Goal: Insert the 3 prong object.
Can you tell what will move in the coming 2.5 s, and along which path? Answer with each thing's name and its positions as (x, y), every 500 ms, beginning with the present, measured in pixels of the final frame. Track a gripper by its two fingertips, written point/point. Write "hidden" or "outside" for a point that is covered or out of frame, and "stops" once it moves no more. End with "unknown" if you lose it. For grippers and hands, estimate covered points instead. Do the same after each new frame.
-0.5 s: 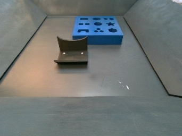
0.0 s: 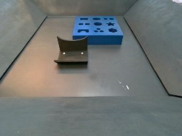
red three-prong peg: hidden (101, 2) (98, 10) (98, 16) (99, 18) (102, 24)
robot gripper: outside outside (89, 13)/(104, 13) (90, 15)/(105, 14) (92, 17)/(107, 17) (95, 23)/(109, 22)

